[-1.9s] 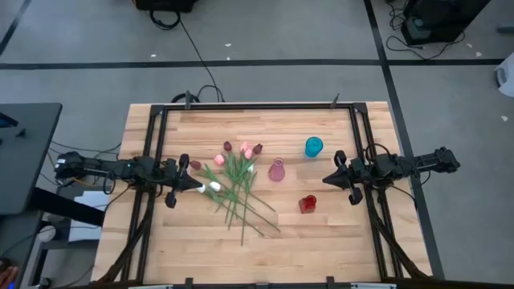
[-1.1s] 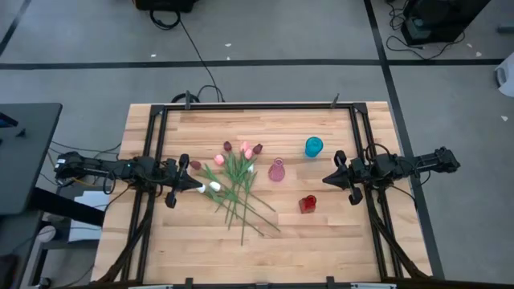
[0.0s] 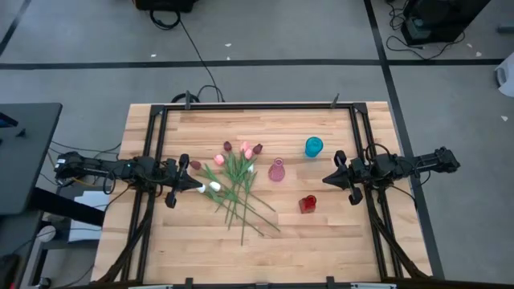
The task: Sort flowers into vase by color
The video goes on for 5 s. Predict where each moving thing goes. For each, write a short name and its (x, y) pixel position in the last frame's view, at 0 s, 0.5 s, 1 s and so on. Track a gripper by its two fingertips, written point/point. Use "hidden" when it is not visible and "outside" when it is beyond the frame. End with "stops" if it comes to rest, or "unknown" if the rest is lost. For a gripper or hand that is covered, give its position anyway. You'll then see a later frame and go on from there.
robot's left gripper: (202, 186)/(202, 187) (200, 182)/(200, 182) (181, 168)/(180, 169) (181, 168)/(180, 169) (189, 164)/(188, 165) (200, 162)/(200, 162) (201, 158)/(201, 161) (202, 153)/(203, 158) (203, 154)/(204, 160) (205, 161)/(206, 166) (209, 160)/(211, 164)
robot's right gripper: (323, 181)/(322, 180) (323, 181)/(322, 180) (329, 174)/(328, 173) (335, 165)/(334, 164) (327, 154)/(327, 153) (306, 160)/(307, 158) (267, 166)/(268, 159) (240, 179)/(241, 171) (240, 210)/(239, 202) (253, 211)/(254, 203) (255, 200)/(255, 192)

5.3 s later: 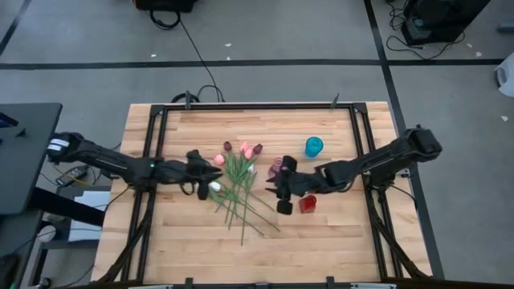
white tulip: (247, 199) (247, 199) (247, 199) (247, 199) (247, 199) (246, 189) (246, 177) (253, 186) (256, 190) stops
pink tulip: (242, 184) (242, 184) (242, 184) (242, 184) (242, 184) (242, 181) (245, 177) (251, 181) stops
dark red tulip: (232, 177) (232, 177) (232, 177) (232, 177) (232, 177) (232, 176) (232, 173) (237, 169) stops
robot's left gripper: (222, 171)/(224, 176) (236, 179)/(239, 184) (233, 181)/(237, 185) (231, 192)/(234, 196) (232, 186)/(235, 191) (232, 186)/(233, 192) (233, 181)/(235, 187) (232, 180)/(233, 186) stops
robot's right gripper: (266, 188)/(267, 181) (276, 190)/(277, 183) (276, 193)/(277, 186) (264, 213)/(264, 206) (267, 207)/(267, 200) (271, 202)/(271, 201) (272, 180)/(272, 180) (276, 171)/(276, 170) (265, 197)/(266, 192) (250, 199)/(250, 193) (251, 194)/(251, 187)

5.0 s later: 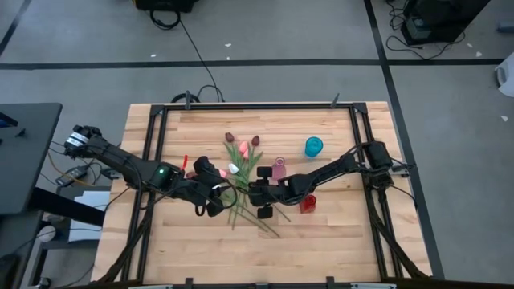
dark red tulip: (226, 183) (225, 181) (223, 180) (224, 172) (229, 154) (248, 138) (260, 137) (258, 135) (266, 135) (275, 147) (279, 158)
white tulip: (256, 190) (258, 185) (259, 179) (260, 178) (260, 182) stops
robot's left gripper: (228, 180)/(230, 186) (228, 180)/(230, 186) (227, 182)/(229, 188) (227, 180)/(229, 186) (231, 183)/(234, 189) (255, 177)/(257, 184) (268, 153)/(270, 159) (268, 136)/(270, 141) (269, 135)/(271, 141) (276, 137)/(278, 142) (260, 135)/(262, 141)
robot's right gripper: (251, 194)/(251, 187) (256, 192)/(256, 189) (259, 186)/(259, 185) (264, 172)/(265, 172) (273, 168)/(273, 168) (284, 166)/(284, 166) (282, 157)/(282, 156) (278, 155)/(278, 155) (278, 157)/(279, 154) (279, 159)/(280, 155) (282, 165)/(284, 158)

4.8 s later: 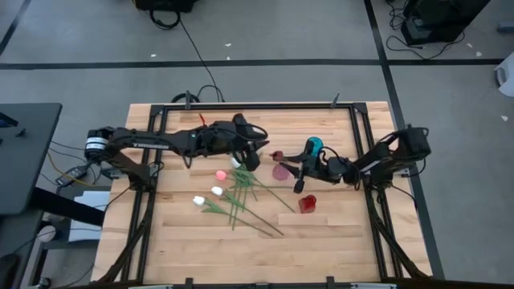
white tulip: (260, 184) (260, 184) (260, 184) (260, 184) (260, 184) (260, 184) (260, 184) (258, 184) (243, 183) (262, 178) (296, 140)
robot's left gripper: (266, 135)/(268, 141) (256, 139)/(258, 145) (249, 157)/(251, 162) (249, 166)/(250, 172) (247, 172)/(248, 178) (241, 187)/(241, 193) (235, 195)/(234, 201) (225, 201)/(224, 207) stops
robot's right gripper: (280, 163)/(281, 158) (285, 165)/(287, 155) (296, 171)/(298, 160) (290, 194)/(290, 183) (282, 211)/(285, 200) (277, 212)/(280, 204) (281, 203)/(284, 198) (282, 203)/(282, 203) (272, 199)/(272, 199) (286, 202)/(286, 202) (304, 167)/(304, 167)

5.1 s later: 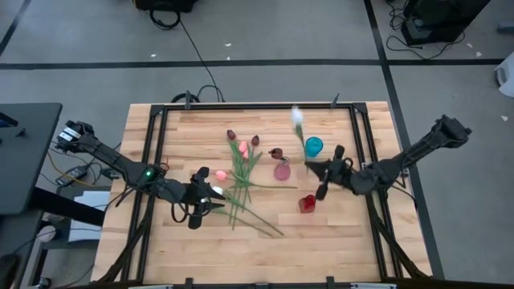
white tulip: (301, 135) (320, 117) (315, 120) (308, 124) stops
robot's left gripper: (226, 199)/(225, 205) (227, 190)/(227, 196) (227, 186)/(227, 192) (227, 186)/(227, 193) (226, 187)/(227, 193) (226, 187)/(226, 193) (226, 192)/(227, 199) stops
robot's right gripper: (306, 162)/(306, 162) (316, 139)/(316, 138) (315, 133)/(315, 132) (311, 138)/(313, 136) (309, 138)/(314, 133) (303, 146)/(307, 139) (282, 194)/(284, 185) (259, 221)/(259, 212) (259, 227)/(259, 218) (257, 222)/(258, 214) (261, 223)/(262, 217)

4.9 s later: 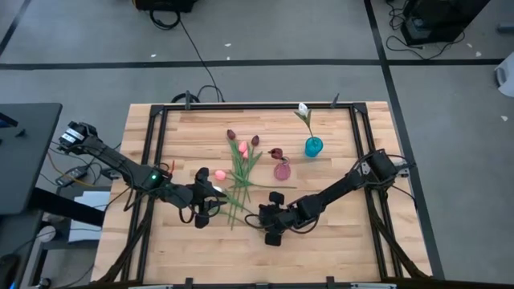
white tulip: (246, 210) (239, 206) (261, 172) (285, 154) (308, 135) (313, 128) (314, 123) (314, 119) (312, 116) (305, 112) (304, 118)
white tulip: (230, 215) (224, 242) stops
robot's left gripper: (226, 196)/(227, 203) (228, 203)/(228, 209) (227, 210)/(226, 217) (227, 206)/(227, 213) (229, 197)/(229, 204) (236, 190)/(235, 197) (235, 192)/(235, 199) (236, 192)/(235, 199) (236, 191)/(235, 198) (236, 188)/(236, 195) (249, 144)/(250, 148)
robot's right gripper: (261, 224)/(262, 217) (265, 212)/(265, 211) (290, 189)/(290, 188) (319, 164)/(319, 164) (327, 157)/(327, 156) (320, 168)/(320, 168) (313, 165)/(313, 165) (316, 140)/(316, 140) (315, 131)/(315, 131) (311, 135)/(311, 135) (309, 140)/(309, 140)

